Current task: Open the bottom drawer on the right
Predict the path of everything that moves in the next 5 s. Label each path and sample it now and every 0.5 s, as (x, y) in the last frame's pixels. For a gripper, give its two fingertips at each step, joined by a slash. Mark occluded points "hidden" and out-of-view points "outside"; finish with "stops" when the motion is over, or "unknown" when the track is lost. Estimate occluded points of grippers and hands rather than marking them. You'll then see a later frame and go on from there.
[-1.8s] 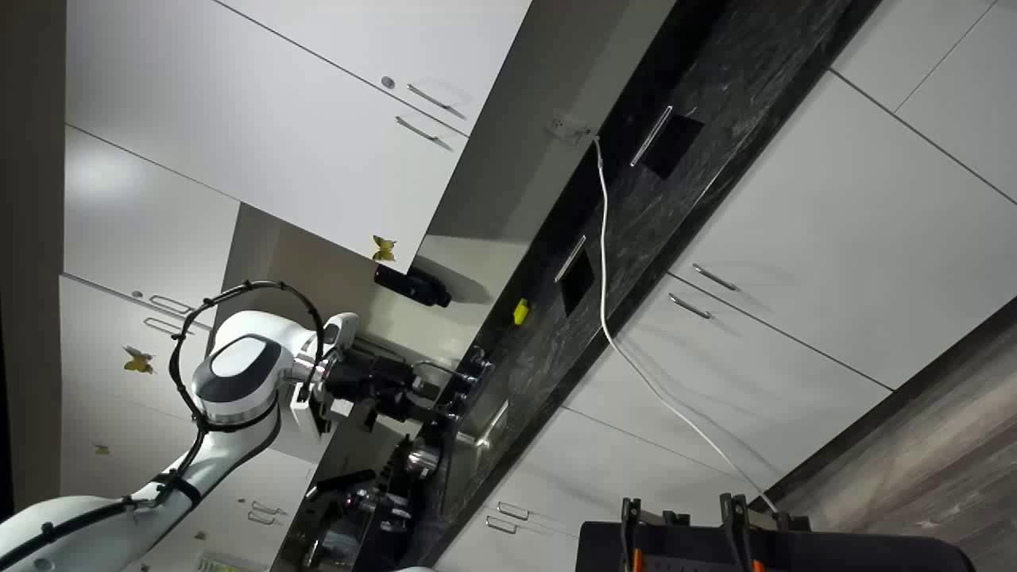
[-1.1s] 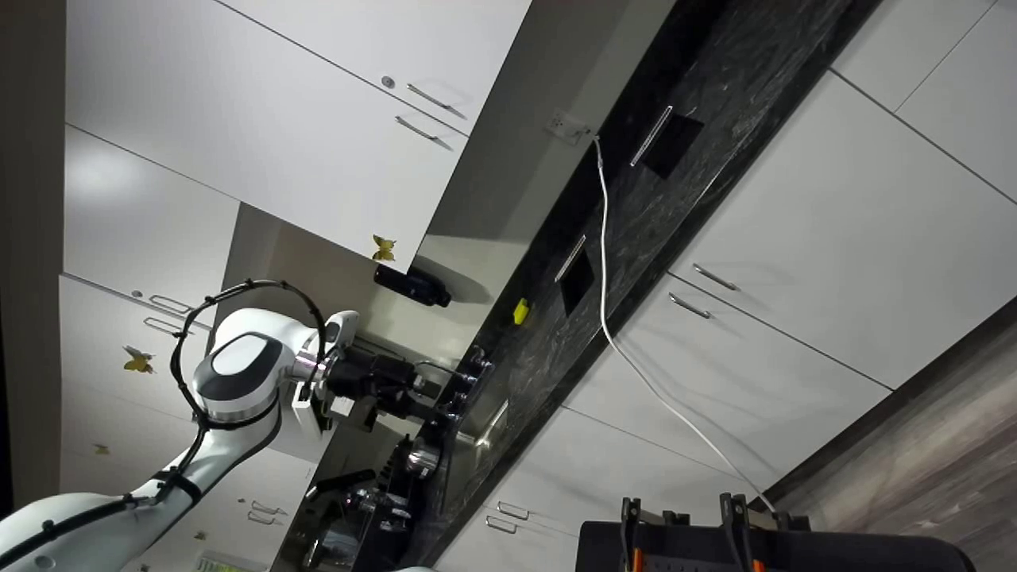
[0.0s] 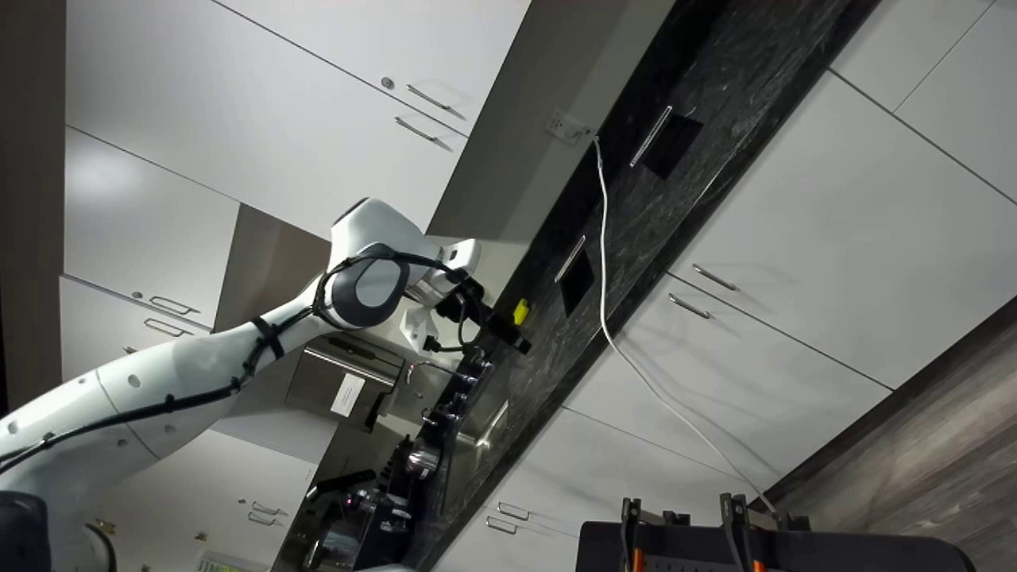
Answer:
gripper: (526, 346)/(504, 333) (549, 358)/(530, 334) (546, 354)/(527, 326) (582, 322)/(569, 281) (611, 302)/(612, 258) (638, 298)/(650, 255) (640, 294)/(652, 250) (668, 274)/(690, 233) (687, 295)/(713, 257) (690, 299)/(716, 262) (678, 301)/(702, 265)

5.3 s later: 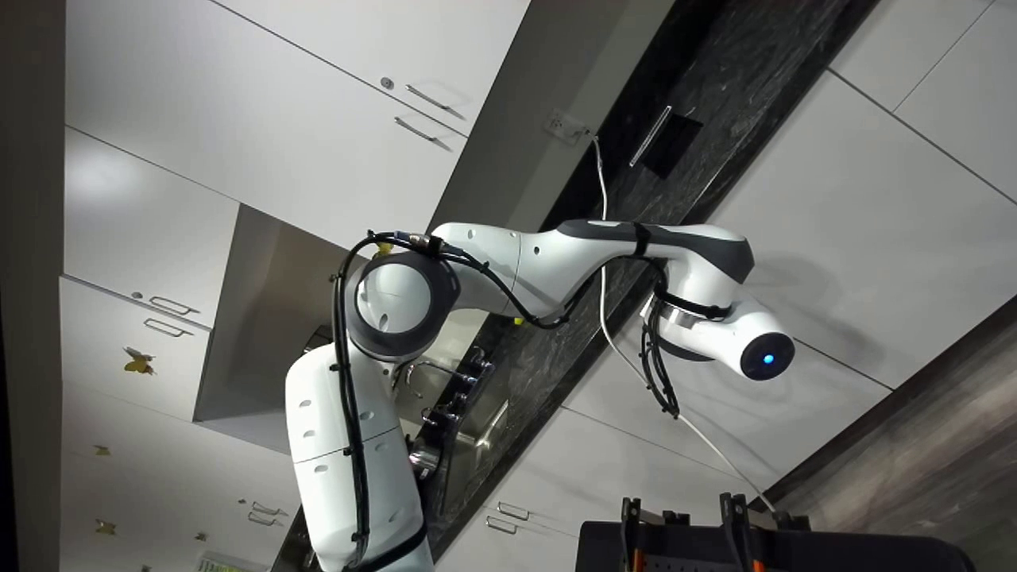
white cabinet door with metal handle: (858, 235) (858, 235) (858, 235) (858, 235) (859, 236) (863, 241) (868, 247) (881, 256) (892, 260) (900, 257) (908, 253)
gripper: (679, 295)/(702, 259) (688, 297)/(712, 262) (691, 294)/(715, 261) (695, 283)/(708, 266) (701, 276)/(704, 273) (710, 284)/(712, 280) (721, 290)/(724, 286) (749, 300)/(751, 295) (782, 304)/(783, 299) (812, 301)/(814, 295) (833, 299)/(836, 290)

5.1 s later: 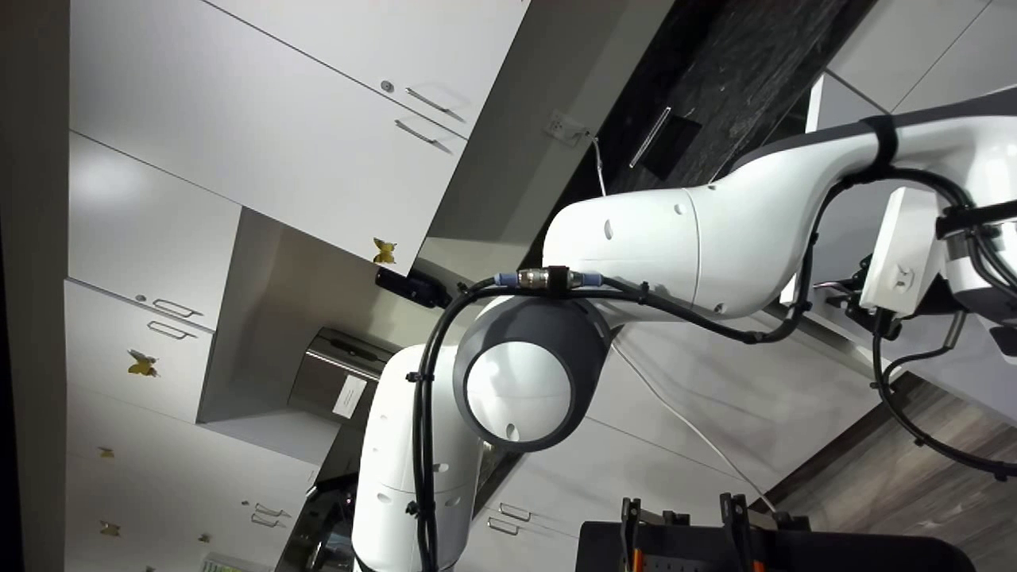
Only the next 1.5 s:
gripper: (833, 303)/(837, 290) (835, 333)/(846, 287) (835, 333)/(851, 274) (815, 327)/(830, 264)

